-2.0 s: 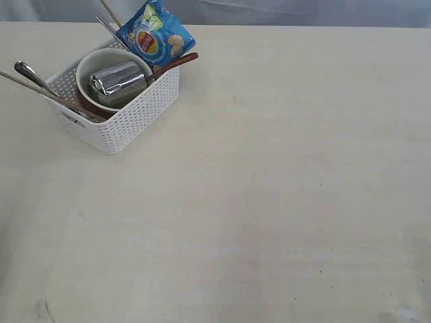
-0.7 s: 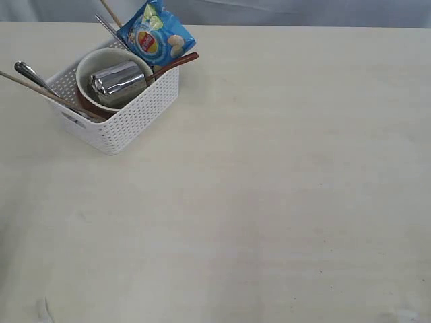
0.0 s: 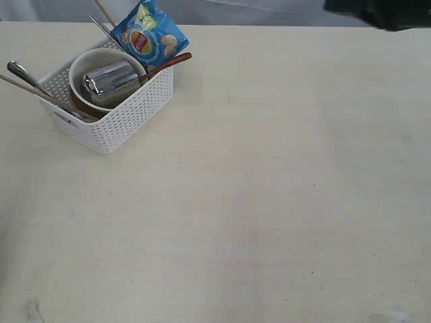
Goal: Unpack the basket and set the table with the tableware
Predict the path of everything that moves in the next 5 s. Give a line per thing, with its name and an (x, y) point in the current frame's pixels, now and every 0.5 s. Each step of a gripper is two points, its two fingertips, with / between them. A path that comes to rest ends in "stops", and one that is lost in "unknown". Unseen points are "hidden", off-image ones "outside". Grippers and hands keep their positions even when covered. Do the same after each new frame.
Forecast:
robot's right gripper: outside (289, 19)/(289, 19) (304, 91)/(304, 91) (199, 54)/(201, 47) (171, 101)/(161, 73) (176, 87)/(162, 61) (178, 75)/(166, 49) (173, 73)/(166, 58) (179, 71)/(171, 57) (178, 65)/(174, 58) (173, 62)/(170, 56)

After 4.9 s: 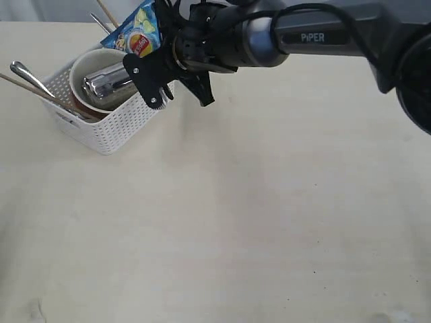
red-brown wooden spoon: hidden (147, 66) (152, 61) (170, 19) (154, 75) (168, 106) (266, 178) (288, 208) (308, 213) (315, 205) (317, 203)
robot's right gripper: (173, 65)/(170, 59) (178, 41)/(175, 34) (200, 30)/(197, 23) outside (200, 10)/(194, 3) (195, 44)/(190, 38) (283, 115)/(280, 110) (284, 169)/(279, 167) (284, 169)/(279, 167) (294, 160)/(288, 158) (301, 160)/(285, 152)

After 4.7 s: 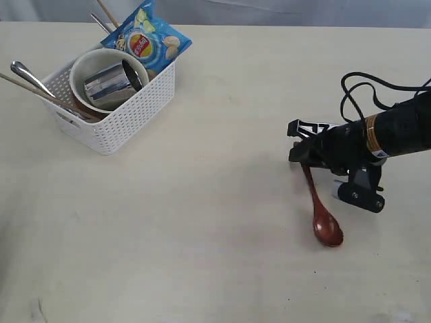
stainless steel cup: (113, 83) (113, 83) (113, 83) (113, 83) (113, 83) (113, 83) (113, 83) (115, 83) (123, 87) (136, 96) (150, 106)
robot's right gripper: (301, 162)/(290, 157) (308, 119)/(292, 107) outside outside (136, 35)/(165, 31) (112, 53)/(140, 51) (98, 69)/(127, 67) (90, 81)/(106, 80) (113, 47)/(116, 46) (144, 70)/(146, 68) (138, 116)/(139, 114)

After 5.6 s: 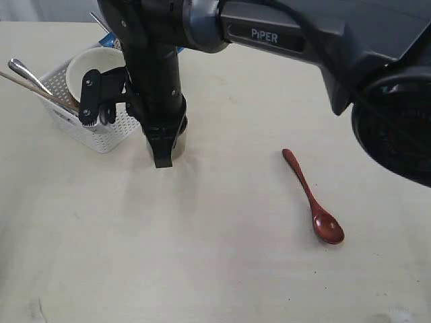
robot's right gripper: (162, 146)/(162, 144) (169, 152)/(166, 129) (174, 111)/(174, 85) (239, 17)/outside outside outside (307, 6)/outside outside outside stops

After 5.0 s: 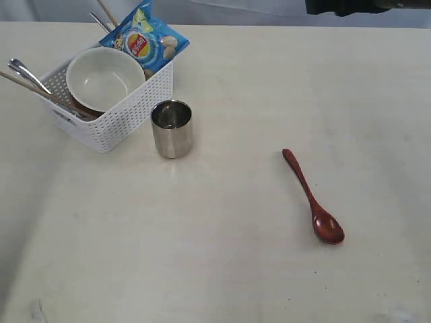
wooden chopstick: (46, 95) (46, 95) (46, 95) (46, 95) (46, 95) (46, 95) (46, 95) (45, 94) (44, 91) (45, 79) (50, 57)
robot's left gripper: outside outside outside outside outside/(12, 39) outside outside/(7, 51) outside outside outside outside

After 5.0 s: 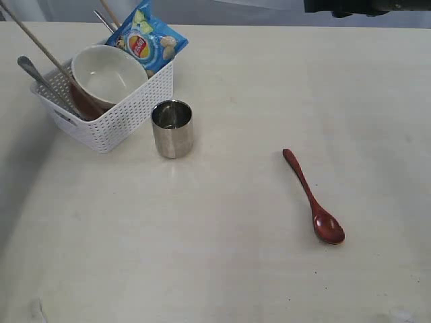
wooden chopstick: (50, 57) (62, 53) (92, 50) (129, 51) (163, 67) (173, 65) (308, 92) (352, 164) (363, 221) (354, 222) (347, 217)
white bowl: (110, 77) (108, 78) (111, 81) (116, 82) stops
robot's right gripper: outside outside (273, 4)/outside (165, 26)/outside (138, 38)/(186, 6) (154, 46)/(163, 41) (296, 71)/(299, 72) (340, 171)/(343, 171) (349, 215)/(353, 216) (334, 227)/(337, 227) (337, 210)/(341, 210)

